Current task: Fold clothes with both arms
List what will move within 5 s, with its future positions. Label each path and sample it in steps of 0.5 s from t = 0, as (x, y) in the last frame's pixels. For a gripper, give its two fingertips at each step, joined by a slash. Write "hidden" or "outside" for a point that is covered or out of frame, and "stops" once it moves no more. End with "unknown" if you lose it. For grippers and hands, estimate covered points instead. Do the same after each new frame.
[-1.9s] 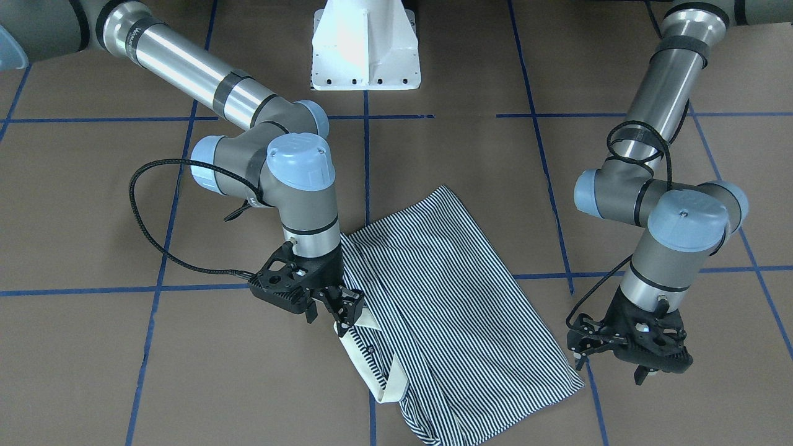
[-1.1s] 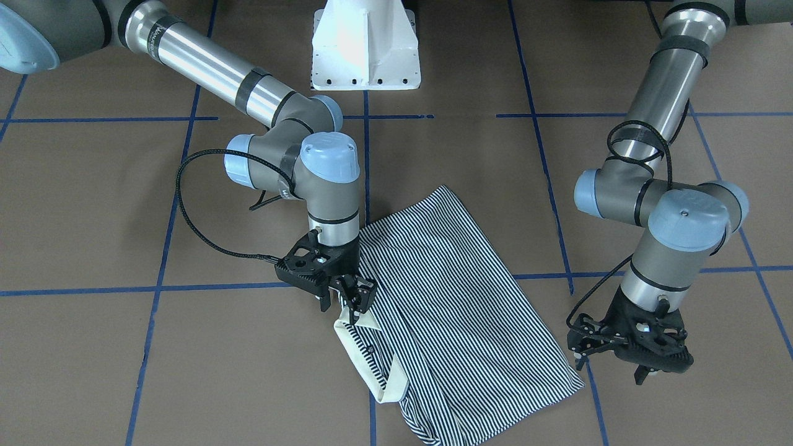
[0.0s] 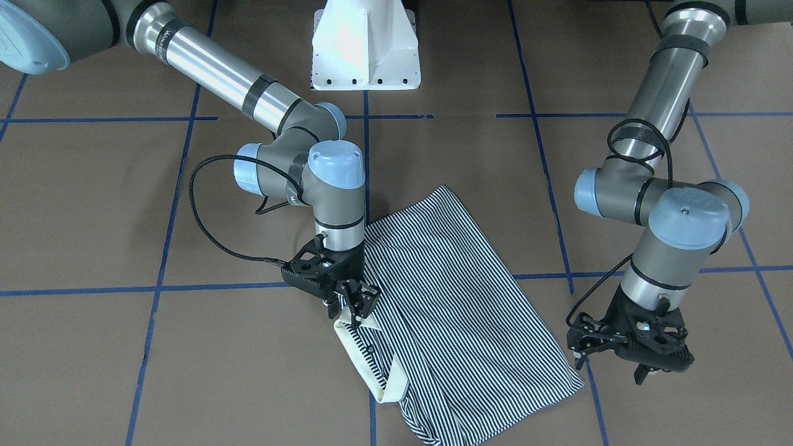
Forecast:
striped shirt with white collar: (449, 325) (450, 325) (426, 318) (403, 308) (382, 296) (375, 292) stops
robot's left gripper: (634, 382)/(578, 368) (633, 382)/(577, 368) (631, 378)/(575, 362) (627, 374)/(571, 359) (619, 367)/(564, 350) (552, 311)/(505, 295) (472, 225)/(433, 214) (444, 202)/(422, 199) (440, 189)/(421, 188) (438, 182)/(418, 181) (438, 181)/(418, 180)
robot's right gripper: (357, 327)/(336, 317) (354, 327)/(342, 321) (332, 308)/(329, 307) (293, 257)/(291, 256) (284, 247)/(275, 245) (276, 216)/(236, 212) (283, 184)/(244, 181) (287, 180)/(249, 177) stops

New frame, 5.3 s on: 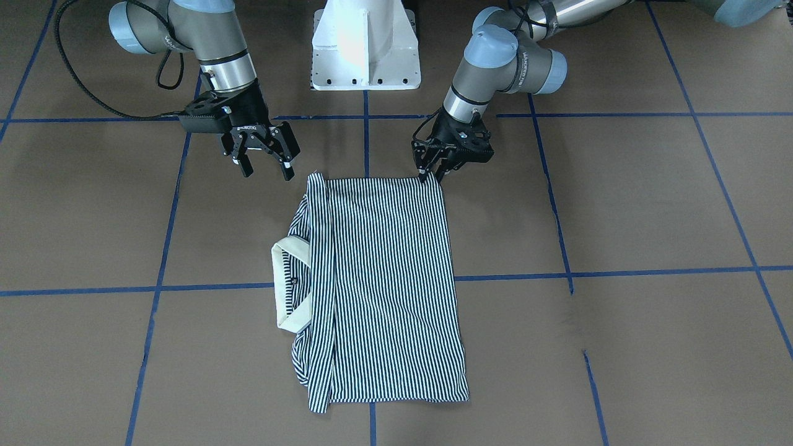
striped shirt with white collar: (375, 292) (375, 292) (375, 292) (375, 292) (375, 292) (375, 292) (375, 292) (375, 292) (374, 278) (371, 223) (368, 188)
robot's left gripper: (434, 182)/(420, 181) (425, 180)/(424, 180) (423, 179)/(422, 179) (423, 179)/(422, 179) (423, 179)/(422, 179) (423, 179)/(422, 179) (423, 179)/(422, 179) (422, 179)/(421, 178) (419, 168)/(418, 168) (423, 104)/(422, 103) (428, 86)/(427, 86)
robot's right gripper: (290, 179)/(252, 176) (291, 179)/(254, 176) (311, 184)/(280, 176) (322, 196)/(296, 186) (327, 201)/(298, 189) (327, 200)/(300, 189) (329, 200)/(308, 191) (321, 197)/(320, 196) (322, 191)/(321, 191) (312, 127)/(310, 127) (307, 113)/(306, 112)

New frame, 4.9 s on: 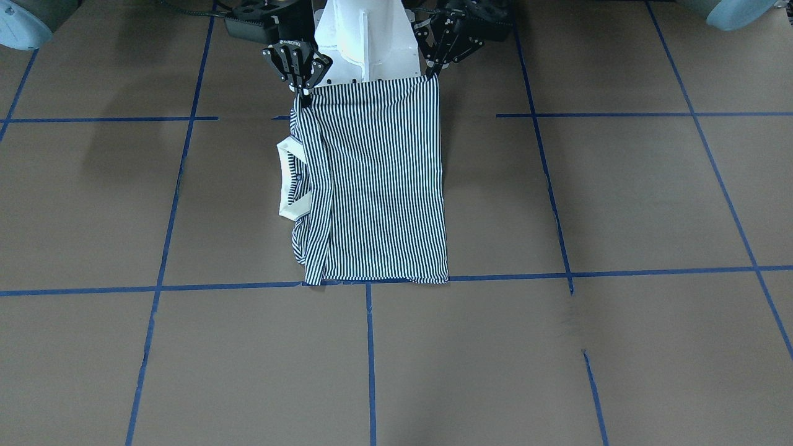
striped shirt with white collar: (368, 182) (368, 207) (368, 225) (368, 229) (368, 232) (368, 232) (368, 232) (368, 232) (368, 233) (368, 238) (368, 244)
robot's left gripper: (430, 80)/(429, 79) (430, 124)/(429, 124) (433, 186)/(431, 186) (436, 238)/(435, 238) (439, 255)/(438, 255) (458, 259)/(434, 257) (499, 268)/(452, 258) stops
robot's right gripper: (307, 106)/(305, 106) (307, 151)/(305, 150) (312, 212)/(310, 211) (320, 255)/(319, 254) (319, 263)/(318, 262) (330, 264)/(312, 257) (357, 246)/(315, 235) (367, 234)/(324, 229) (364, 244)/(321, 238) (351, 283)/(306, 274) (305, 333)/(256, 321)

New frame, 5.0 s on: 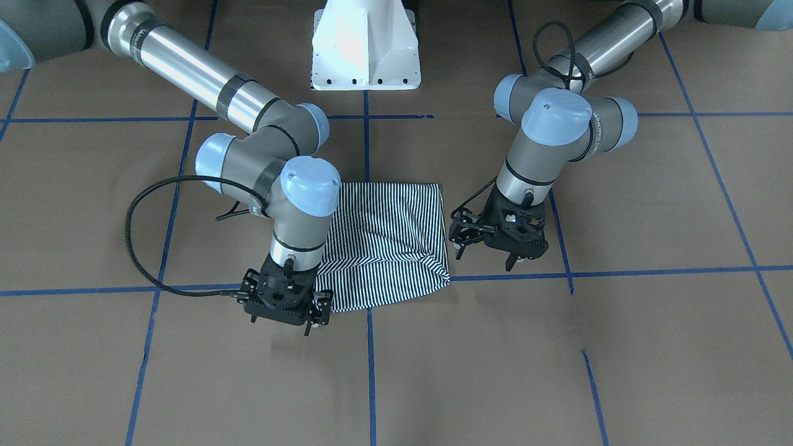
robot's left gripper: (504, 269)/(458, 258) (478, 259)/(434, 250) (460, 251)/(417, 245) (463, 265)/(420, 261) (496, 291)/(451, 289) (533, 314)/(484, 305) (543, 317)/(493, 305) (541, 317)/(492, 305) (539, 317)/(489, 305) (538, 316)/(488, 304) (542, 301)/(492, 287)
robot's right gripper: (304, 334)/(255, 322) (302, 335)/(251, 324) (300, 332)/(248, 322) (298, 330)/(247, 320) (299, 327)/(248, 318) (331, 280)/(282, 272) (336, 216)/(290, 209) (328, 203)/(285, 196) (328, 197)/(287, 191) (334, 197)/(291, 193) (309, 205)/(263, 201)

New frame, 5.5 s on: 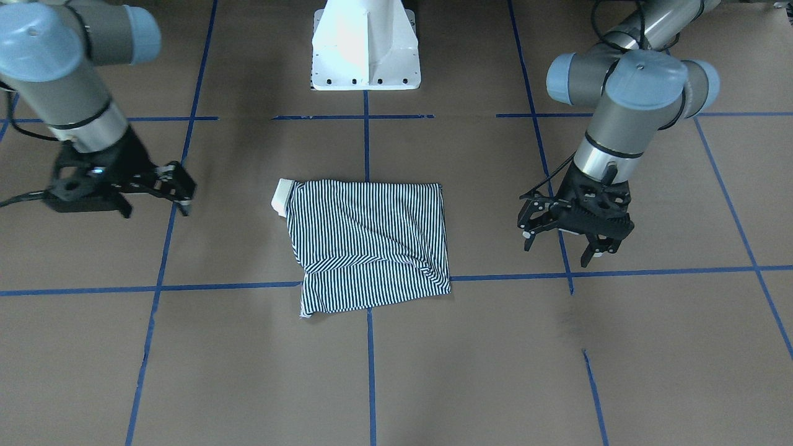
robot's left gripper: (582, 265)/(530, 249) (718, 241)/(656, 221) outside/(767, 190) outside outside outside stops
robot's right gripper: (185, 213)/(131, 215) outside outside outside stops

